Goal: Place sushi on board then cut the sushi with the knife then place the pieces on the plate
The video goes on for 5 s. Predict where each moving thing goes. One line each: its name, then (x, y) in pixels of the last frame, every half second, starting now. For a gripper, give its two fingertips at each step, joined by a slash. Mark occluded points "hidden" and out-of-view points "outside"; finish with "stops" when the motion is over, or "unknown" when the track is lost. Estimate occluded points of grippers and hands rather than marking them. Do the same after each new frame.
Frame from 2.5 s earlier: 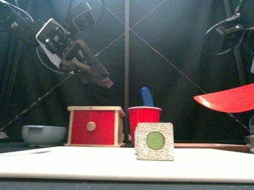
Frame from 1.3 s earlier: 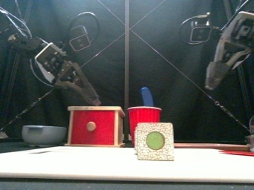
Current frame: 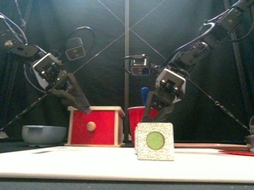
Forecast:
sushi piece with red centre: (144, 140) (153, 128) (169, 118) (178, 131) (181, 140) stops
sushi piece with green centre: hidden hidden hidden hidden hidden hidden hidden hidden (162, 123) (180, 128) (198, 134)
left gripper: (89, 112)/(87, 112) (88, 113)/(87, 113) (88, 114)/(86, 114) (87, 116)/(85, 116) (86, 116)/(84, 116) (86, 116)/(84, 116) (86, 116)/(84, 116) (86, 117)/(84, 117) (85, 117)/(83, 117) stops
right gripper: (146, 134)/(144, 132) (154, 130)/(153, 130) (168, 120)/(167, 119) (177, 133)/(176, 132) (178, 135)/(177, 134) (166, 109)/(164, 109) (154, 121)/(152, 121) (152, 130)/(151, 130) (160, 126)/(159, 126) (180, 130)/(179, 130) (196, 131)/(195, 131)

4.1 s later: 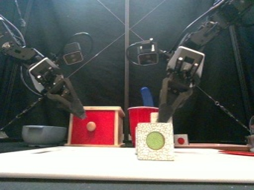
sushi piece with green centre: (162, 123) (185, 130) (199, 135) (201, 139) stops
sushi piece with red centre: (150, 141) (150, 141) (150, 141) (150, 141) (150, 141) (150, 141) (151, 140) (168, 118) (186, 120) (195, 127) (204, 135)
left gripper: (85, 117)/(83, 117) (85, 118)/(83, 118) (85, 119)/(83, 119) (85, 120)/(83, 120) (85, 120)/(83, 120) (85, 120)/(83, 120) (85, 121)/(83, 121) (84, 121)/(82, 121) (84, 122)/(82, 122) stops
right gripper: (162, 125)/(161, 125) (185, 131)/(184, 131) (194, 128)/(193, 127) (184, 112)/(182, 111) (168, 107)/(166, 106) (158, 121)/(155, 122) (154, 139)/(152, 138) (169, 120)/(168, 120) (186, 121)/(185, 121) (195, 122)/(193, 122) (201, 123)/(198, 123)

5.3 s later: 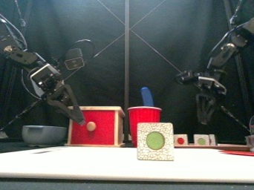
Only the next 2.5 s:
sushi piece with green centre: (156, 142) (156, 142) (156, 142) (156, 142) (166, 128) (196, 122)
right gripper: (205, 124)/(202, 123) (180, 107)/(176, 107) (164, 108)/(158, 112) (158, 129)/(152, 133) (167, 131)/(164, 130) (196, 125)/(194, 124)

